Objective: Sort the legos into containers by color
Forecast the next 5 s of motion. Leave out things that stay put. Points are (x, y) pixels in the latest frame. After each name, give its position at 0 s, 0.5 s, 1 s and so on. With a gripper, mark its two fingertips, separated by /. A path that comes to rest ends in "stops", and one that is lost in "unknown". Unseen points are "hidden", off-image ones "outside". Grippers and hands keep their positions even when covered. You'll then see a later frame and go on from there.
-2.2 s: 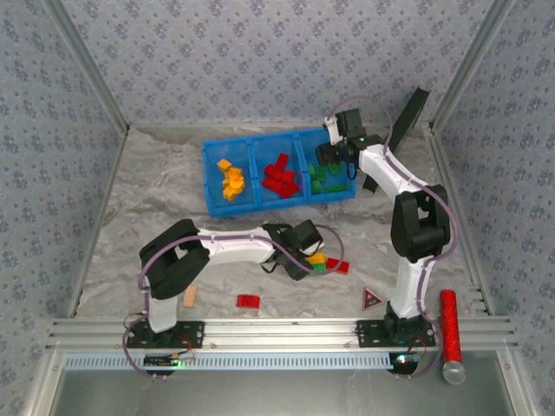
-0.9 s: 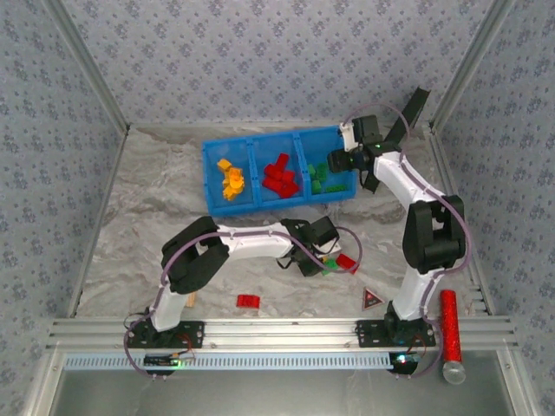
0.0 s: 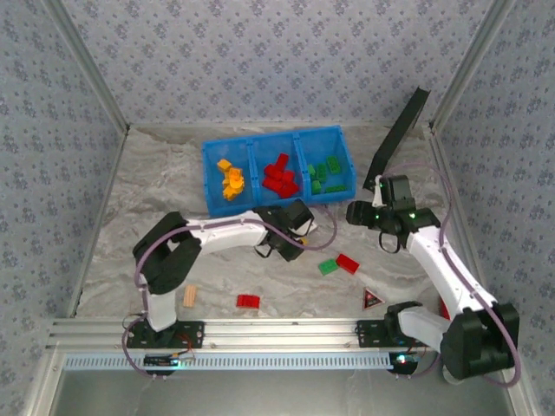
yellow lego brick: (301, 241) (258, 179) hidden hidden hidden hidden (242, 169) stops
red lego brick: (248, 302) (248, 302) (248, 302) (248, 302) (248, 302) (248, 302) (250, 296) (261, 266) (272, 237) (278, 219) hidden
robot's left gripper: (290, 245)/(295, 251) (257, 196)/(265, 200) (229, 174)/(238, 175) (228, 174)/(237, 175) (225, 174)/(241, 176) (221, 168)/(239, 169) (204, 151)/(226, 152) (184, 142)/(211, 143) (181, 152)/(208, 153) (188, 173)/(215, 176) (201, 194)/(229, 202)
robot's right gripper: (351, 213)/(372, 216) (315, 247)/(333, 241) (283, 278)/(288, 248) (274, 279)/(276, 248) (258, 284)/(258, 253) (253, 287)/(255, 256) (245, 307)/(245, 275) (246, 305)/(247, 286) (256, 283)/(257, 274) (281, 195)/(286, 188) (278, 172)/(284, 165)

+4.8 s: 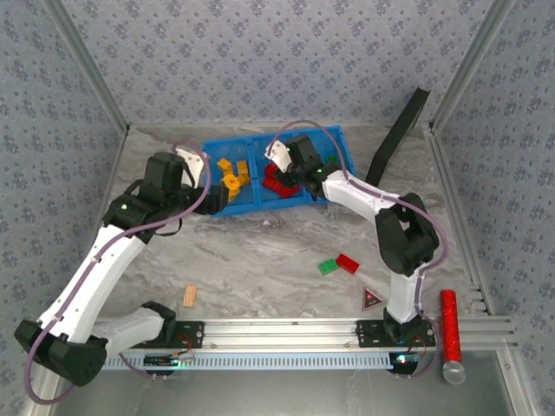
red lego brick: (348, 263) (348, 263) (348, 263) (348, 263) (348, 263) (348, 263) (348, 263) hidden hidden hidden (331, 203)
robot's left gripper: (196, 185)/(224, 192) (219, 213)/(245, 226) (234, 221)/(257, 239) (283, 225)/(297, 251) (330, 241)/(332, 272) (346, 245)/(344, 275) (353, 249)/(350, 277) (352, 256)/(351, 275) (350, 262)/(350, 272) (341, 243)/(343, 251) (314, 174)/(319, 181)
robot's right gripper: (279, 171)/(284, 164) (275, 169)/(280, 163) (272, 173)/(281, 161) (286, 149)/(301, 136) (346, 176)/(370, 168) (361, 175)/(388, 170) (365, 170)/(392, 169) (367, 171)/(395, 170) (373, 174)/(402, 174) (387, 195)/(417, 200) (377, 220)/(402, 230)

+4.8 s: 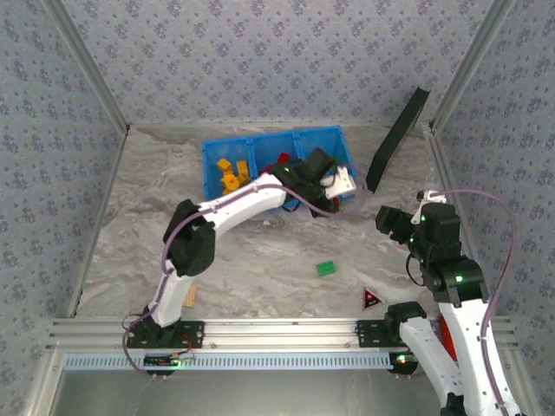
red lego brick: (331, 203) hidden hidden (277, 174) stops
green lego brick: (326, 269) (326, 269) (326, 269) (326, 269) (326, 269) (326, 269) hidden hidden hidden hidden (326, 163)
robot's left gripper: (330, 201)/(334, 209) (290, 147)/(297, 151) (274, 161)/(281, 164) (271, 165)/(282, 171) (270, 166)/(286, 173) (265, 143)/(284, 151) (254, 146)/(274, 154) (220, 174)/(244, 180) (200, 195)/(225, 203) (203, 204)/(228, 214) (202, 207)/(227, 217)
robot's right gripper: (385, 210)/(411, 219) (362, 243)/(383, 255) (340, 255)/(364, 266) (331, 258)/(357, 267) (314, 261)/(341, 257) (312, 270)/(336, 263) (319, 270)/(332, 265) (315, 226)/(328, 222) (324, 179)/(337, 175) (320, 160)/(332, 157) (316, 158)/(329, 155)

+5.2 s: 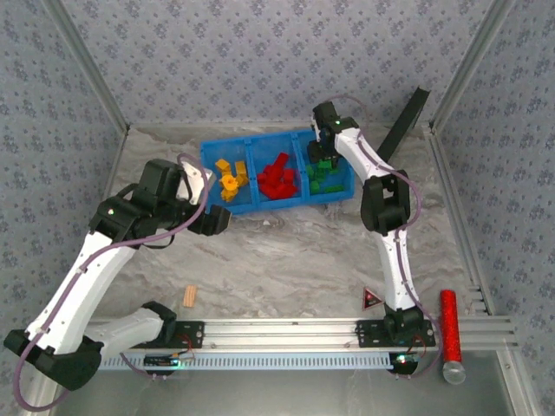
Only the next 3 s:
robot's left gripper: (201, 206)/(226, 216) (192, 211)/(219, 221) (150, 214)/(184, 213) (142, 227)/(175, 219) (145, 221)/(175, 214) (155, 202)/(184, 198) (156, 202)/(185, 198)
robot's right gripper: (316, 158)/(332, 154) (318, 148)/(335, 145) (333, 178)/(363, 172) (347, 200)/(380, 197) (360, 217)/(392, 219) (368, 213)/(400, 215) (369, 202)/(399, 202)

